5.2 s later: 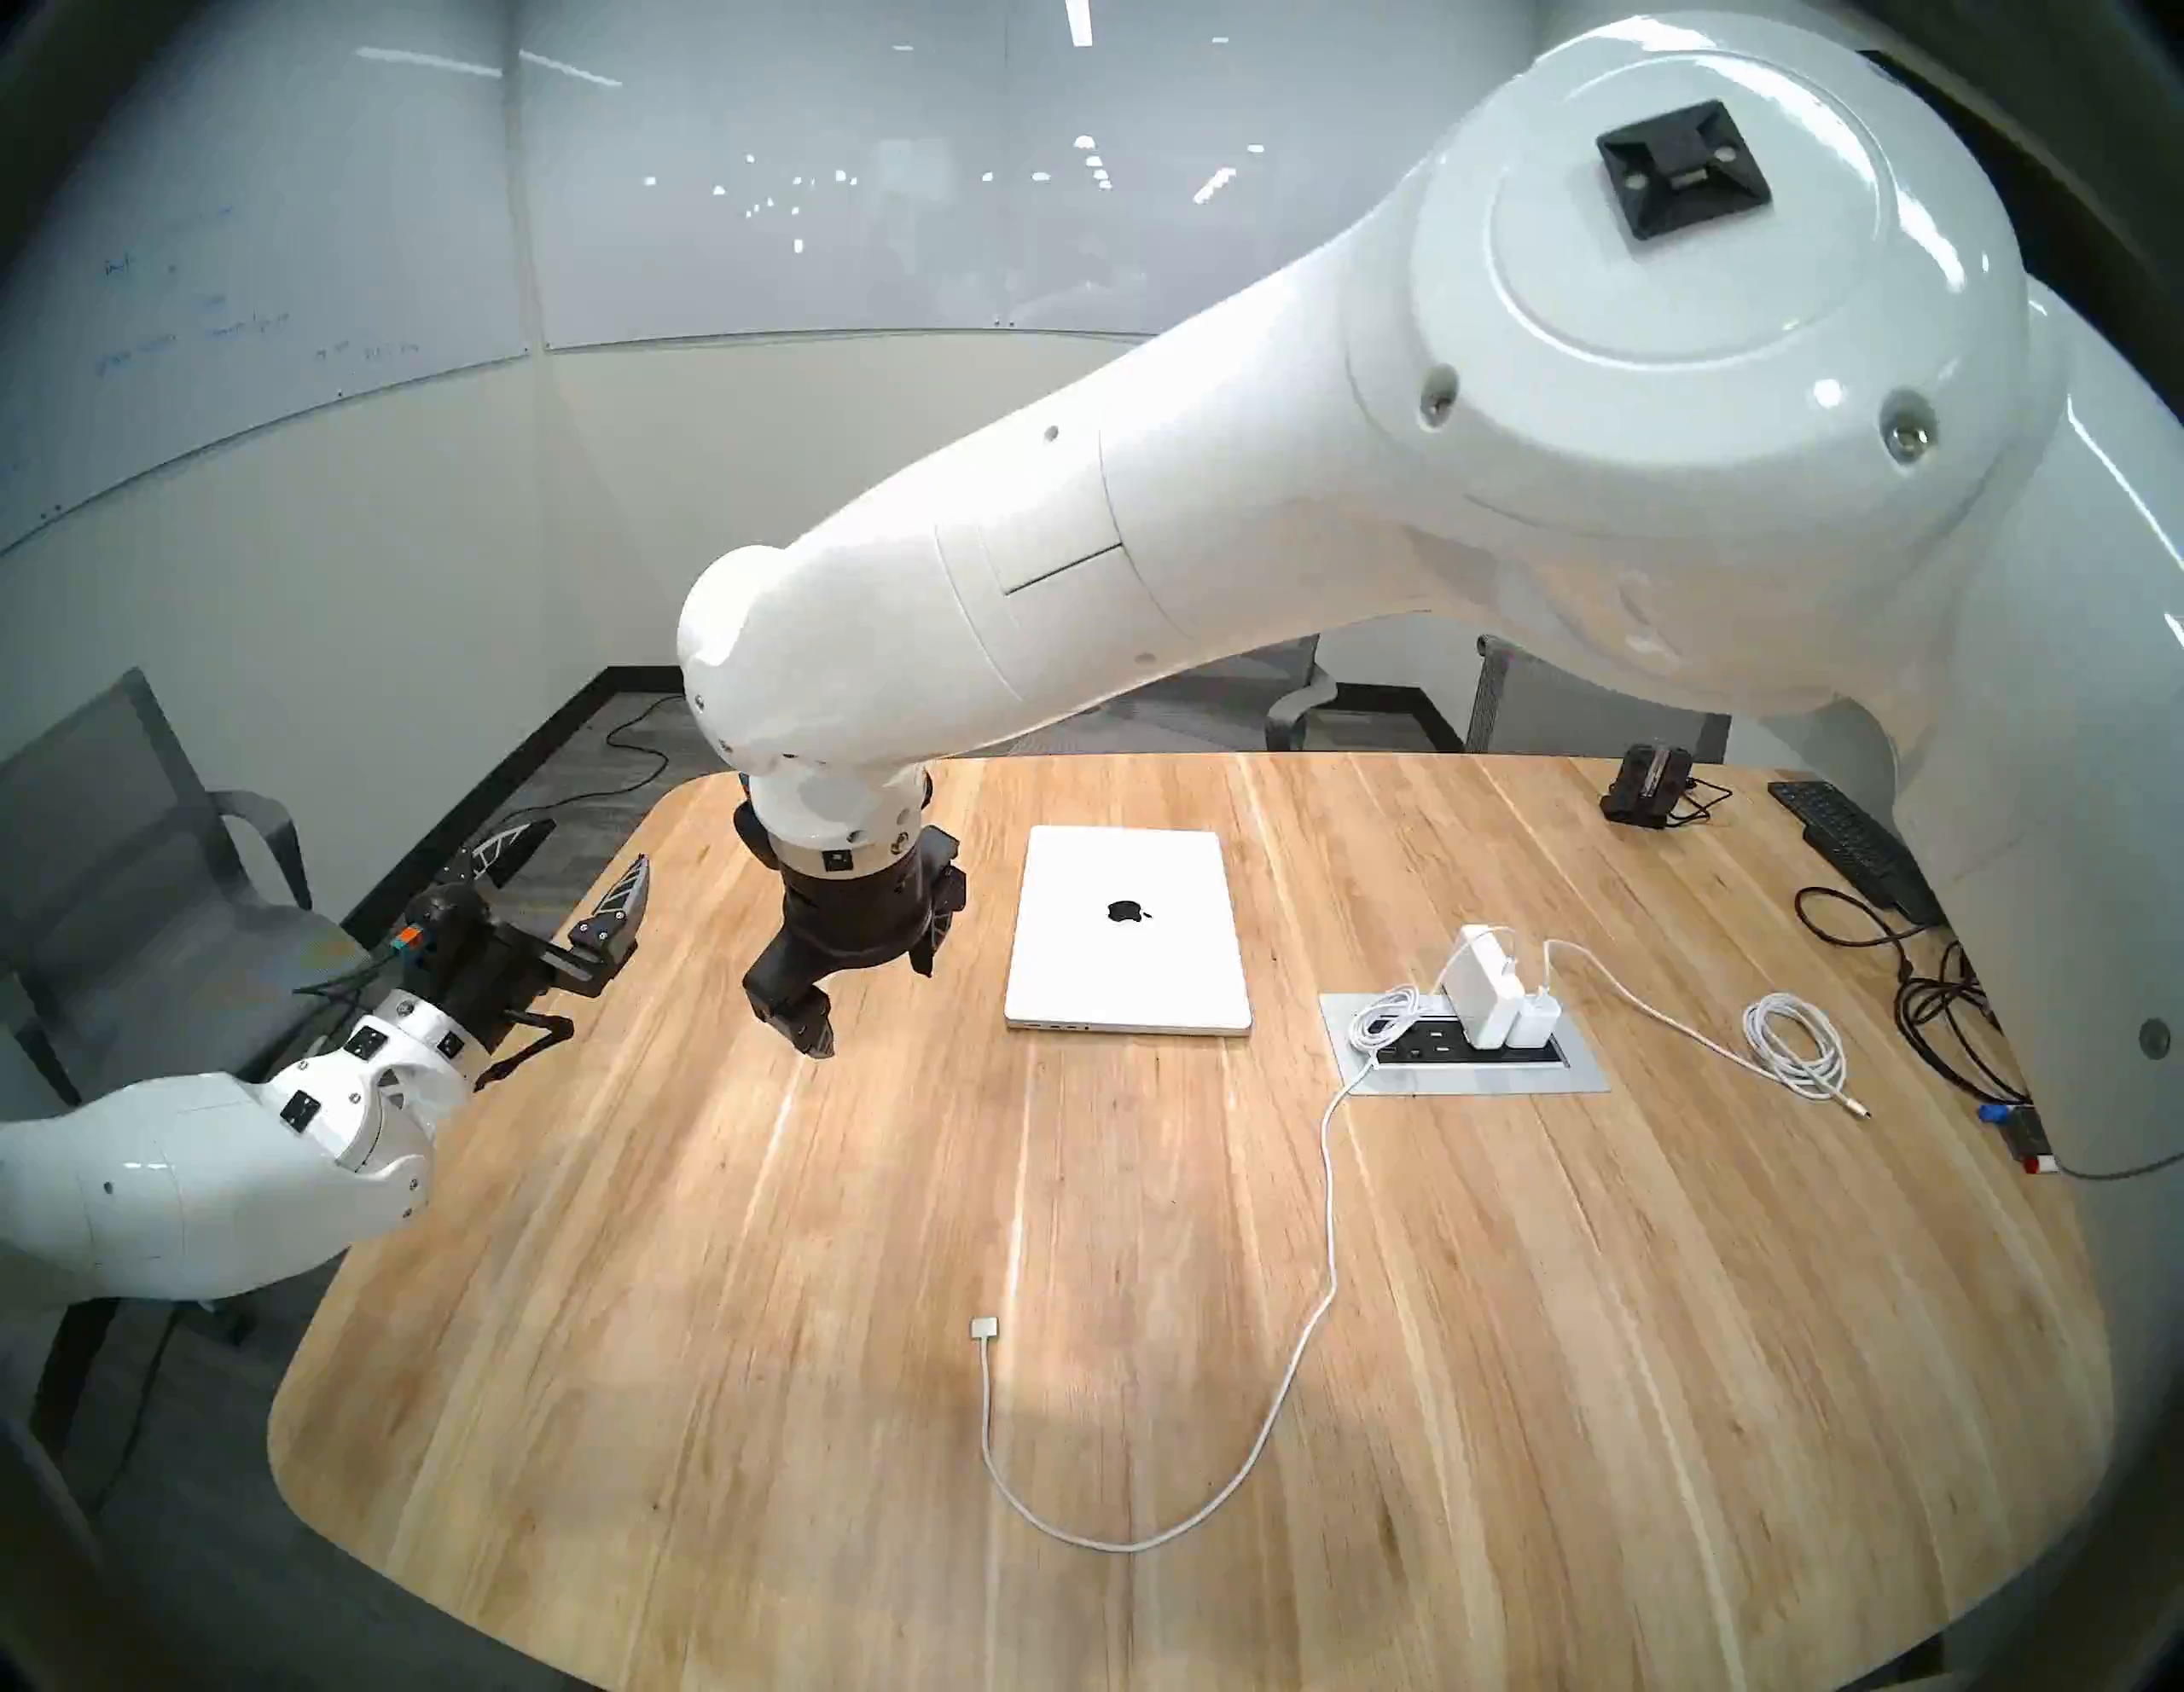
robot's right gripper: (921, 970)/(838, 1051) (921, 961)/(825, 1026) (940, 919)/(841, 975) (967, 878)/(869, 929) (986, 920)/(897, 980) (981, 916)/(892, 976) (981, 914)/(892, 974) (973, 912)/(881, 968) (971, 887)/(874, 929) (977, 883)/(877, 907) (983, 899)/(881, 912)

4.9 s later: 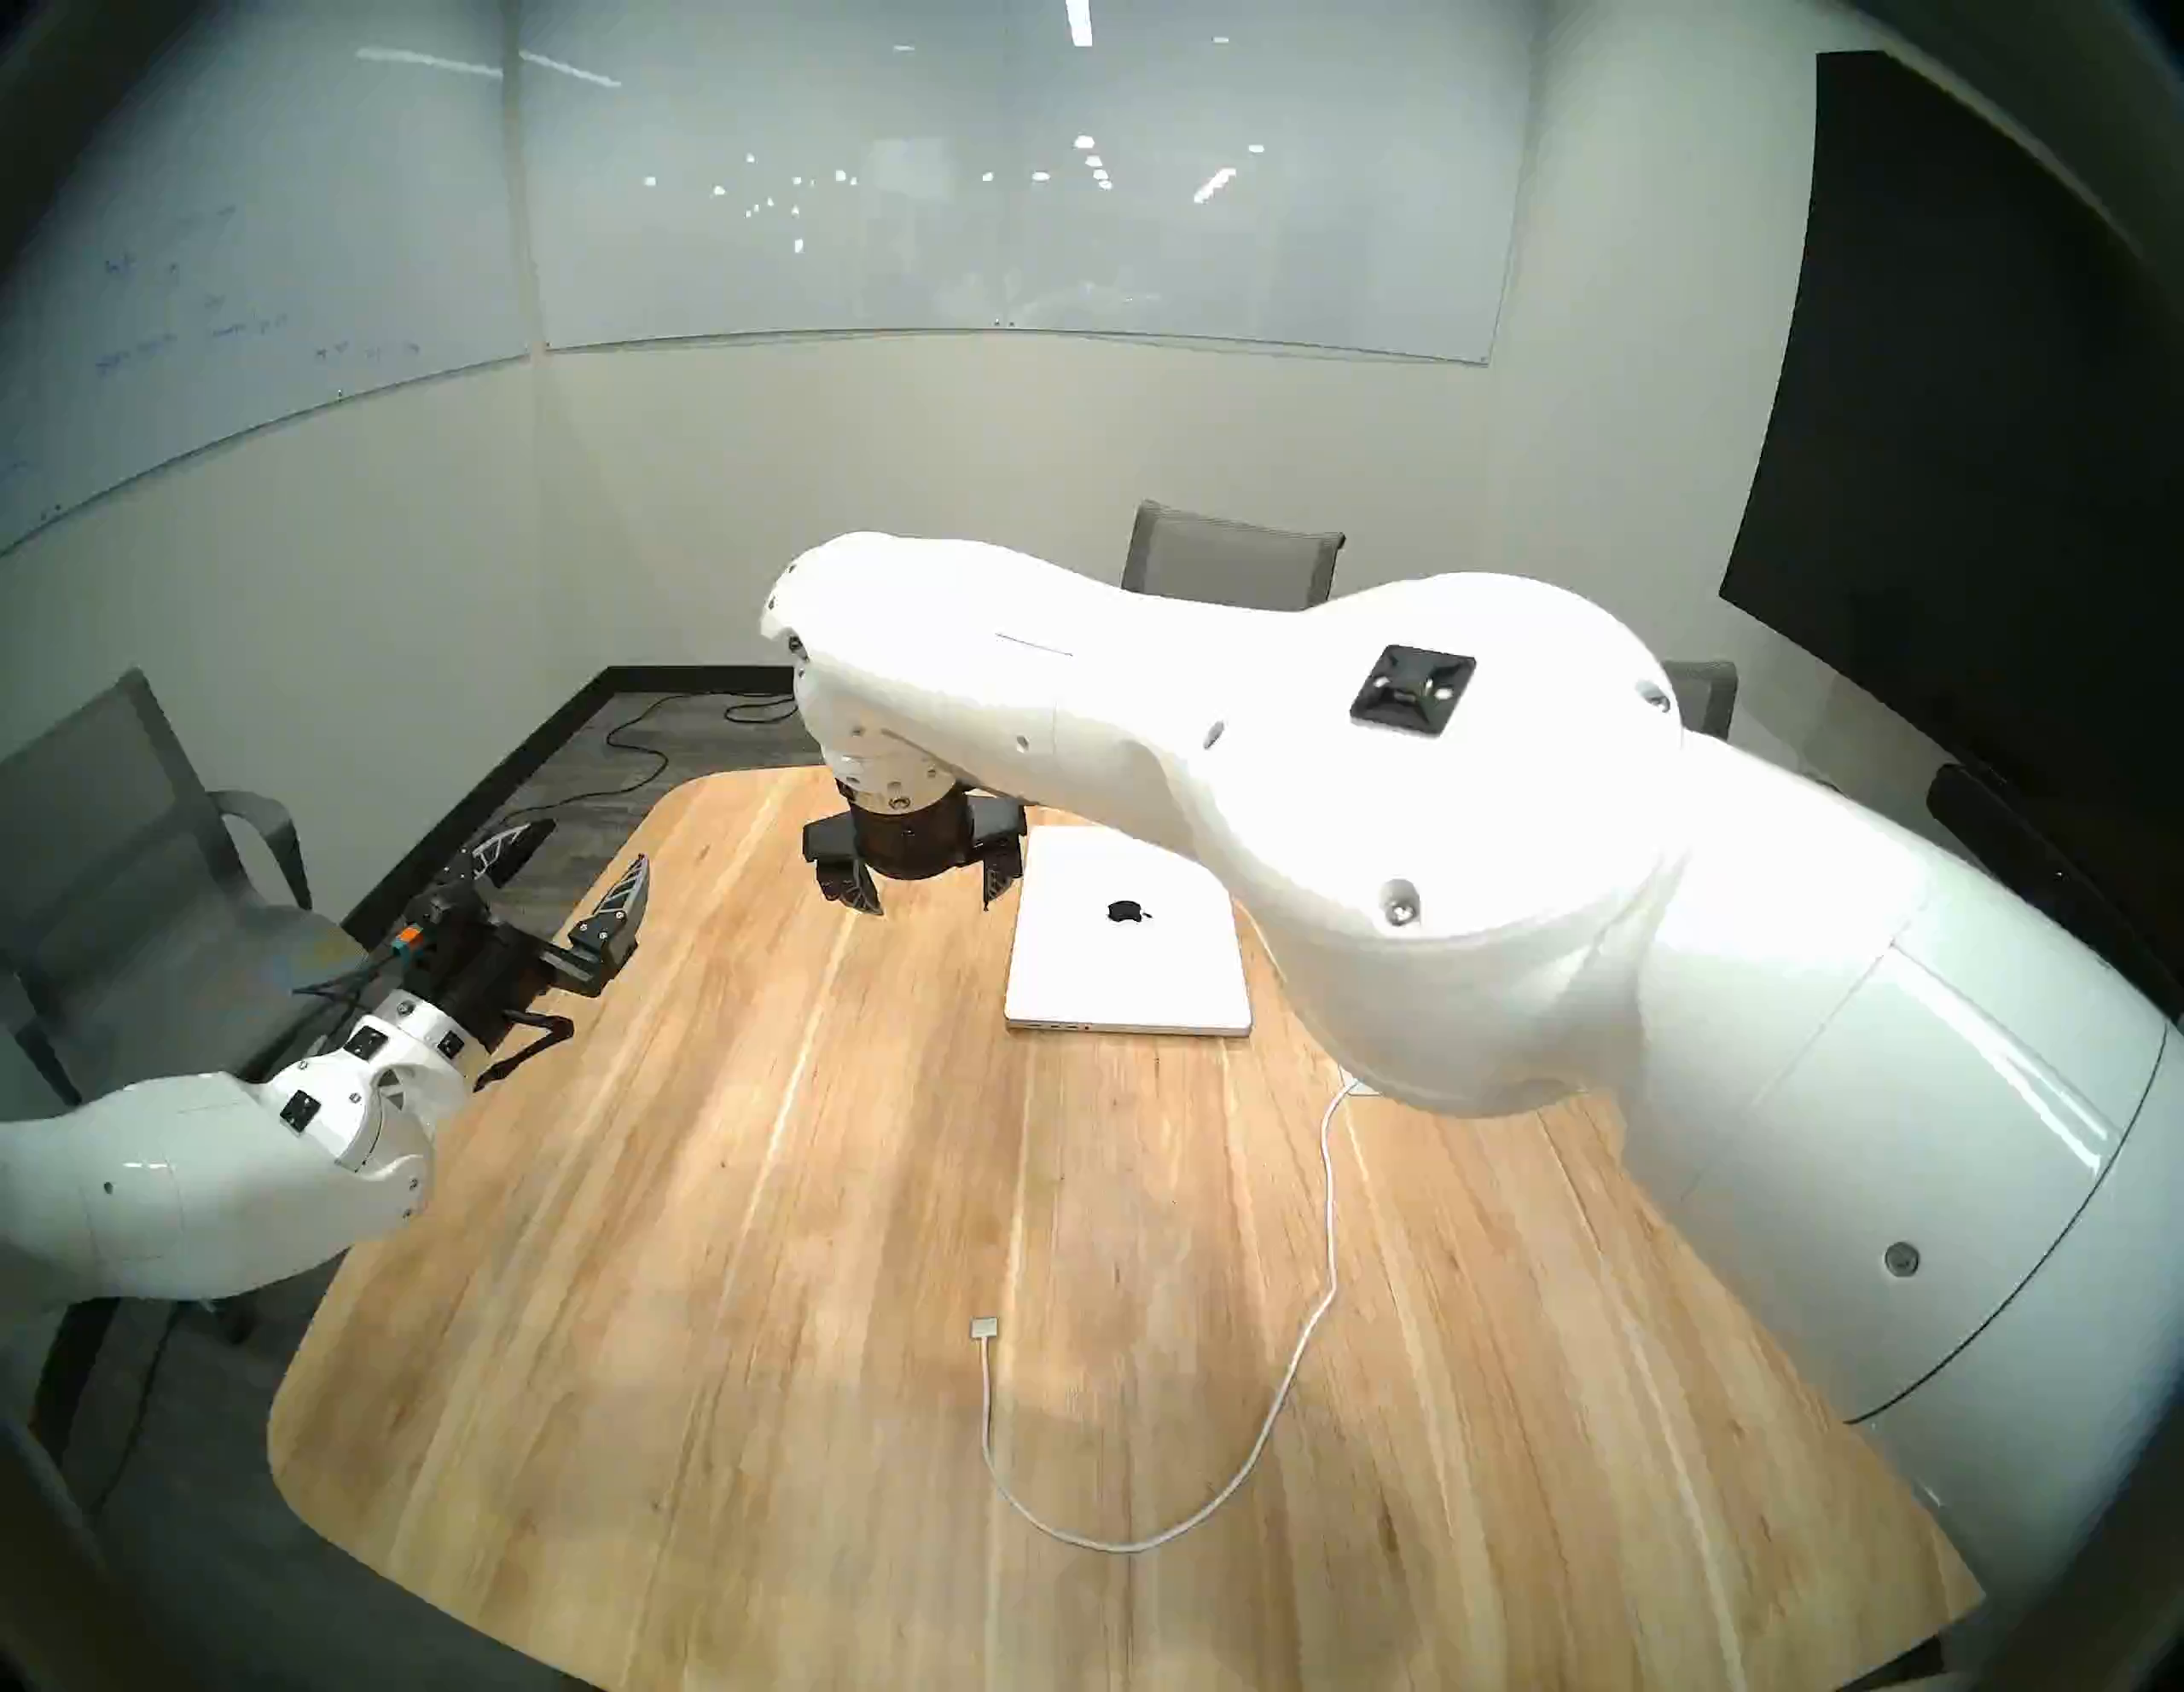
robot's right gripper: (982, 898)/(880, 912) (982, 900)/(880, 908) (977, 908)/(873, 913) (936, 952)/(829, 962) (952, 1021)/(846, 1047) (1009, 1053)/(905, 1090) (1051, 1072)/(946, 1117) (1096, 1103)/(985, 1151) (1123, 1198)/(999, 1243) (1132, 1260)/(1001, 1301) (1108, 1305)/(978, 1348)

